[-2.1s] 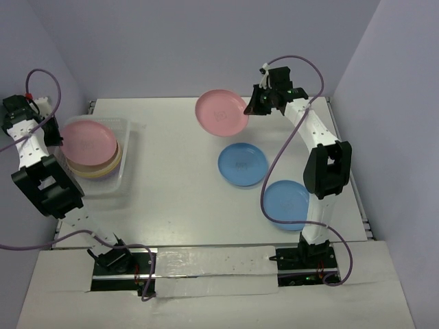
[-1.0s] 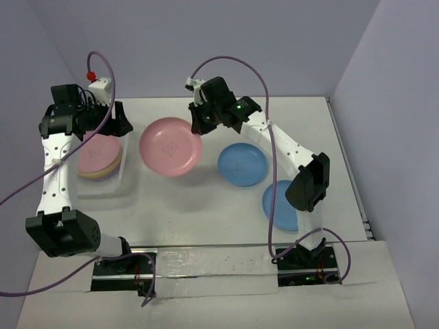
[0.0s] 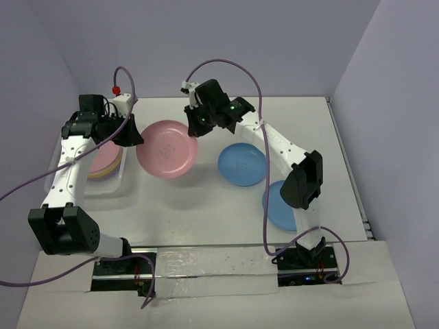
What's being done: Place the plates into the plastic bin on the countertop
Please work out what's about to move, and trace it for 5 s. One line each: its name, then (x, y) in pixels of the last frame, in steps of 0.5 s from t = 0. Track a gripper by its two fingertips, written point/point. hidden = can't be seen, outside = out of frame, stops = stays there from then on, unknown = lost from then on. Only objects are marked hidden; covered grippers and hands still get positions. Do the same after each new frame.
pink plate: (167, 149) (143, 150) (106, 148) (92, 150) stops
blue plate: (243, 164) (243, 164) (243, 164) (243, 164) (243, 164) (237, 161) (209, 162) (202, 161) (183, 156) (130, 135) (92, 138)
robot's left gripper: (144, 141)/(144, 141) (101, 131)/(101, 131) (66, 145)/(66, 145) (52, 145)/(76, 139) (64, 121)/(90, 120) (107, 115)/(130, 120) (165, 141)/(182, 150) (170, 149)/(180, 154) (175, 154)/(175, 154) (87, 131)/(87, 131) (64, 140)/(64, 140)
robot's right gripper: (190, 133)/(190, 133) (200, 137)/(217, 131) (249, 138)/(267, 137) (256, 144)/(265, 143) (258, 154)/(265, 152) (257, 155)/(257, 155) (228, 148)/(228, 148) (222, 147)/(222, 147) (213, 151)/(230, 143) (247, 149)/(265, 144) (271, 150)/(290, 146)

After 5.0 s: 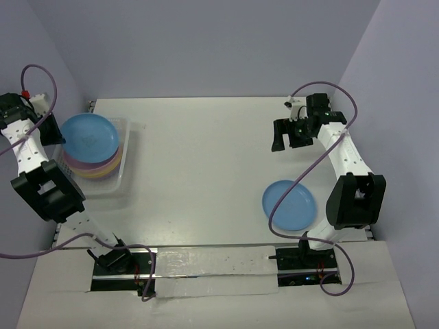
blue plate: (89, 138) (91, 148) stops
blue plate: (289, 205) (289, 205) (289, 205) (282, 192) (264, 174) (222, 162) (211, 160) (192, 153) (149, 147) (92, 141) (92, 145)
robot's left gripper: (64, 141)/(65, 140) (55, 131)/(77, 127) (86, 117)/(109, 121) (86, 118)/(109, 121) (117, 119)/(136, 122) (173, 139)/(187, 144) (181, 147)/(191, 151) (184, 149)/(184, 149) (80, 121)/(80, 121) (62, 142)/(70, 139) (68, 114)/(93, 112)
robot's right gripper: (272, 150)/(291, 147) (288, 168)/(304, 163) (295, 184)/(306, 179) (299, 188)/(301, 187) (273, 154)/(273, 154) (237, 150)/(237, 150) (233, 150)/(233, 150) (225, 151)/(238, 147) (234, 141)/(252, 137) (241, 141)/(259, 138) (256, 132)/(276, 130)

